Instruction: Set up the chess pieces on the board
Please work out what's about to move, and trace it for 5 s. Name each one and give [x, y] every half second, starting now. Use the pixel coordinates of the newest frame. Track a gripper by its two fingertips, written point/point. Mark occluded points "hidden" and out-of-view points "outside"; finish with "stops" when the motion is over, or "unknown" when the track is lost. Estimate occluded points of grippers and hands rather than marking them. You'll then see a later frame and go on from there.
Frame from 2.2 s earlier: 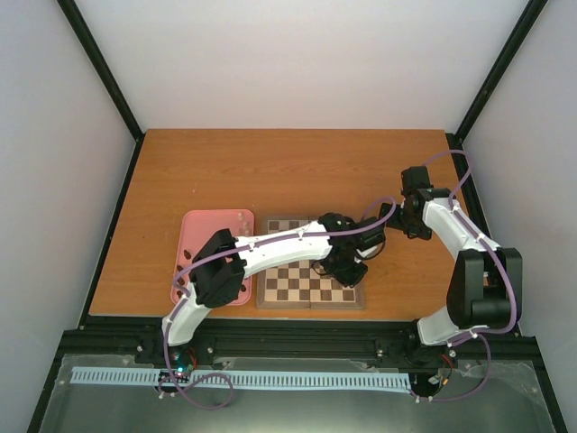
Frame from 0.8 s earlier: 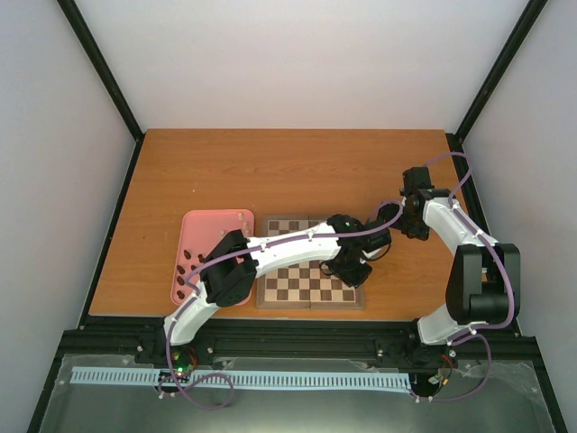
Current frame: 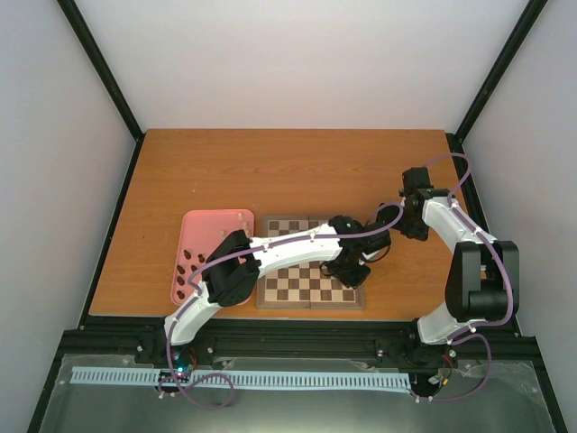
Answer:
white chess rook: [222, 235] [222, 235] hidden [222, 235] [222, 235] [222, 235] [222, 235] [224, 228] [229, 212] [315, 262] hidden
robot's left gripper: [346, 282]/[350, 285] [342, 280]/[353, 289] [337, 270]/[355, 287] [270, 207]/[297, 214] [214, 221]/[229, 215] [216, 236]/[229, 229] [217, 238]/[227, 232] [222, 235]/[225, 234] [231, 213]/[234, 211] [315, 260]/[319, 261] [330, 291]/[332, 294]

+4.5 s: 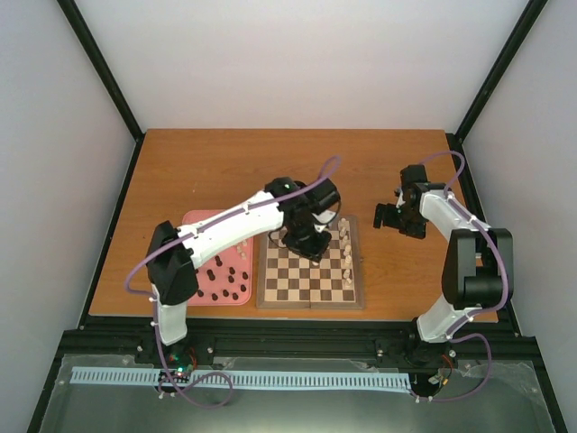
white chess rook: [315, 262] hidden hidden hidden hidden hidden hidden hidden hidden hidden [348, 296]
robot's left gripper: [315, 259]/[318, 260] [329, 291]/[332, 293] [338, 286]/[341, 288] [342, 293]/[345, 296] [345, 296]/[347, 299] [348, 298]/[350, 300] [350, 296]/[352, 298] [348, 295]/[351, 298] [345, 292]/[353, 300] [343, 284]/[357, 300] [324, 236]/[352, 261]

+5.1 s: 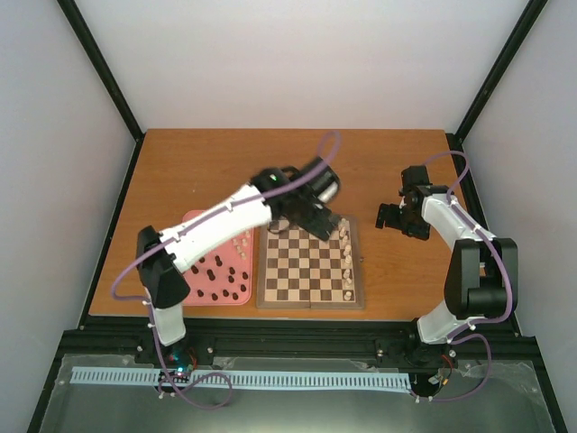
robot's left gripper: [301, 212]/[332, 230] [217, 192]/[246, 188] [192, 193]/[220, 181] [176, 210]/[201, 193] [172, 214]/[197, 194] [175, 215]/[199, 196] [176, 216]/[201, 196] stops
robot's right gripper: [380, 225]/[411, 234] [380, 224]/[412, 232] [329, 165]/[362, 165] [251, 184]/[273, 178] [232, 214]/[245, 208] [231, 216]/[242, 212] [234, 217]/[241, 215] [235, 216]/[240, 214] [238, 215]/[240, 214] [262, 184]/[264, 183] [321, 219]/[323, 219]

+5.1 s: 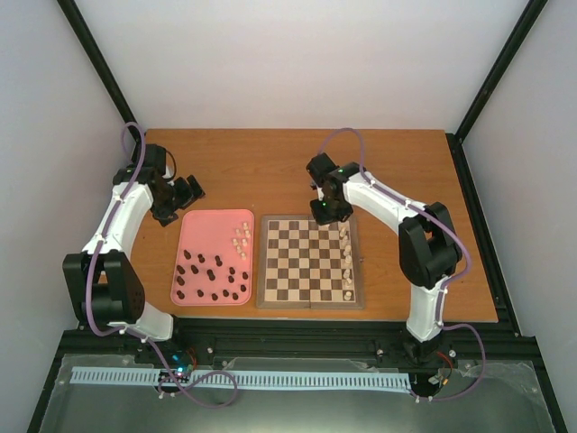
robot's right gripper: [325, 220]/[327, 220] [330, 219]/[332, 218] [330, 222]/[332, 222] [332, 222]/[334, 222] [330, 224]/[335, 223] [327, 220]/[335, 218] [276, 193]/[285, 190] [240, 224]/[248, 221] stops

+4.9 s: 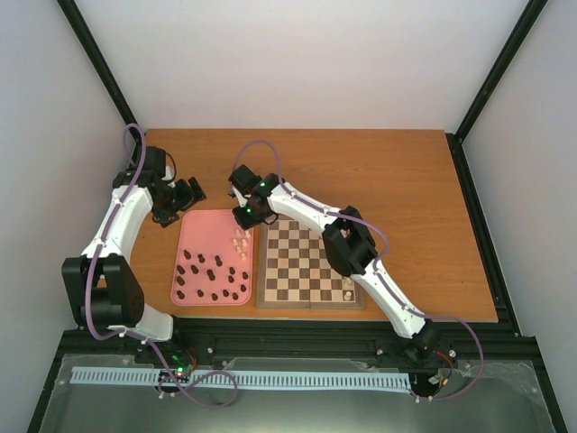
robot's right gripper: [242, 225]/[245, 224] [252, 197]/[254, 196] [312, 220]/[314, 219] [325, 235]/[328, 234] [329, 229]/[331, 229] [333, 234]/[335, 233] [332, 233]/[334, 232] [330, 232]/[336, 231] [326, 229]/[335, 227] [281, 207]/[293, 204] [240, 230]/[250, 225]

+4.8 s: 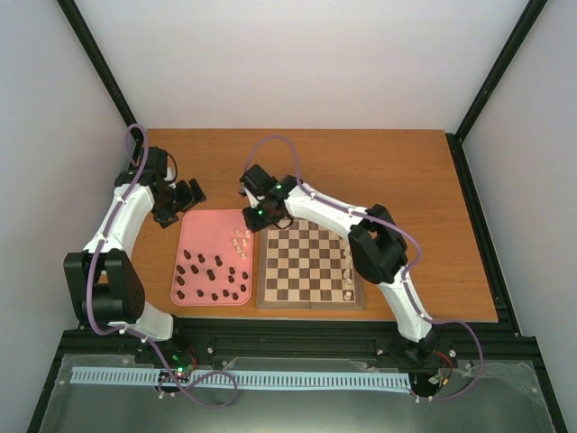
robot's right gripper: [247, 227]/[258, 222] [239, 233]/[247, 229] [241, 236]/[248, 232] [243, 233]/[246, 232] [246, 227]/[247, 226] [276, 208]/[277, 207] [322, 237]/[323, 237] [330, 238]/[331, 237] [333, 238]/[334, 238] stops

